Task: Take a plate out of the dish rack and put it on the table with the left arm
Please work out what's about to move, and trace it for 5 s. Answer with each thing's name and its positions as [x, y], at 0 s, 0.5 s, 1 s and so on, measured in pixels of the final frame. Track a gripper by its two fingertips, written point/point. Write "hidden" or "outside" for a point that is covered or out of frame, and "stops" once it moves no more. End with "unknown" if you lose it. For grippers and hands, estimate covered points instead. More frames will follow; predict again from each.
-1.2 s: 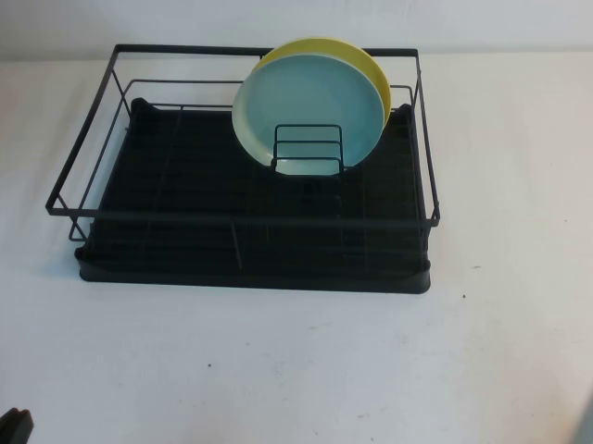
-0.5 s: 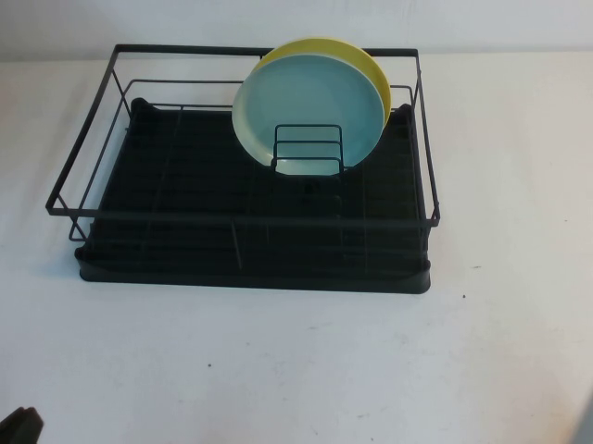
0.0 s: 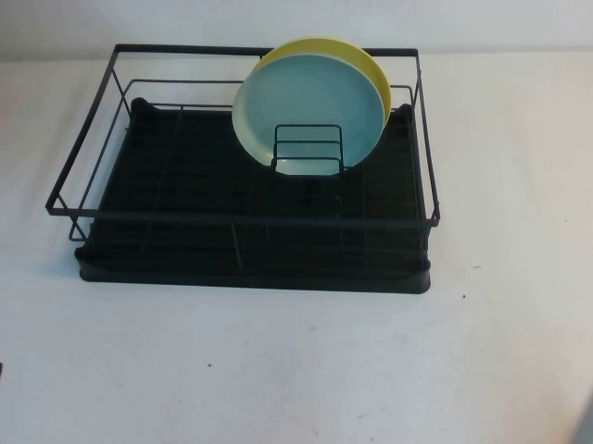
light blue plate: [308, 115] [308, 115] [308, 115] [308, 115] [308, 115] [314, 82] [321, 41] [256, 75] [178, 270] [217, 398] [217, 402]
robot's left gripper: outside outside [70, 90]/[70, 90] [236, 36]/[257, 77] [286, 54]/[305, 93] [290, 59]/[300, 77] [286, 24]/[287, 25] outside [92, 242]/[93, 242] [121, 379]/[122, 379] [99, 386]/[143, 382]

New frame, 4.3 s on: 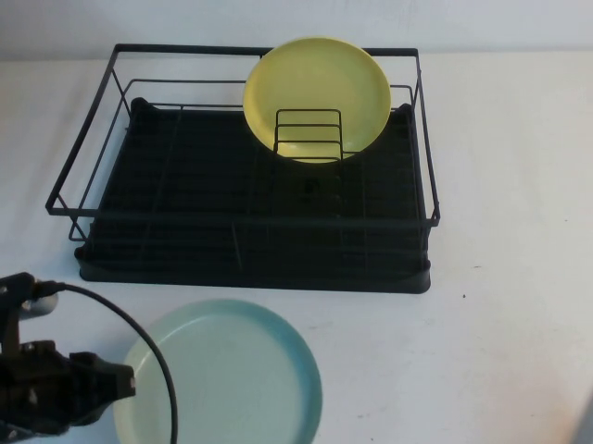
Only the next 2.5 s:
robot's left gripper: [127, 374]/[128, 373] [111, 389]/[133, 386] [85, 313]/[102, 316] [68, 370]/[68, 370] outside outside

